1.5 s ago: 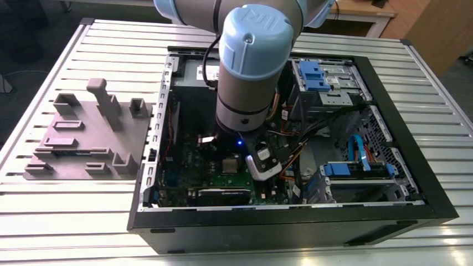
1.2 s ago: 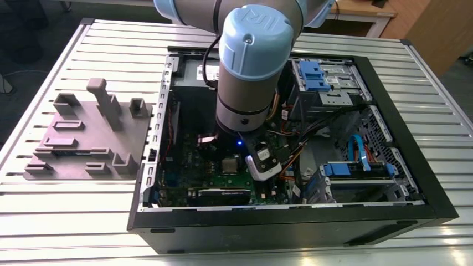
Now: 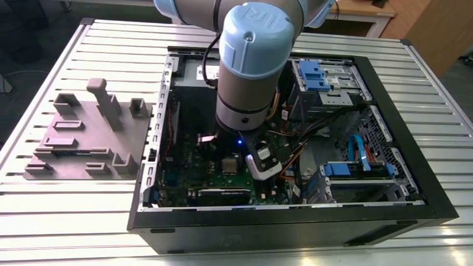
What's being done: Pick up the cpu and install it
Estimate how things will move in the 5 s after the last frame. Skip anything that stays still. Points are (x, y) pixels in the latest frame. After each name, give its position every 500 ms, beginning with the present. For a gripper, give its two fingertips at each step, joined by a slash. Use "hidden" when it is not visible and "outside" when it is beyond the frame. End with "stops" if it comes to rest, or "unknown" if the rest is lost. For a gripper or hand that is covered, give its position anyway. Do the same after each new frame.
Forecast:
gripper: (242, 168)/(222, 168) (242, 166)/(222, 166) (238, 163)/(225, 163) (232, 162)/(230, 162) (231, 162)/(231, 162) (231, 162)/(231, 162) (231, 162)/(231, 162) (231, 161)/(231, 161) (232, 155)/(231, 155) stops

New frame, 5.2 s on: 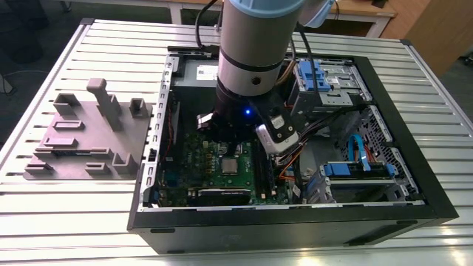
gripper: (232, 152)/(232, 152) (232, 152)/(232, 152) (232, 153)/(232, 153) (233, 153)/(232, 153) (233, 147)/(232, 147) (233, 147)/(232, 147) (232, 149)/(232, 149) (231, 149)/(231, 149) (233, 143)/(233, 143) (237, 139)/(236, 139) (241, 139)/(241, 140)

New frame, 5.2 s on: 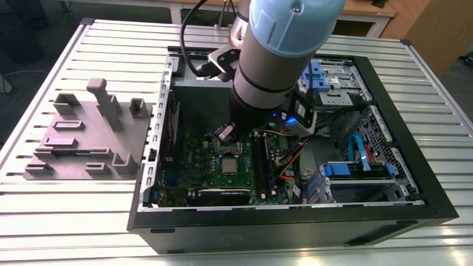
gripper: (240, 140)/(240, 140) (239, 141)/(238, 141) (237, 142)/(237, 142) (240, 143)/(240, 143) (247, 142)/(247, 142) (250, 141)/(250, 141) (249, 142)/(249, 142) (250, 137)/(250, 137) (251, 130)/(251, 131) stops

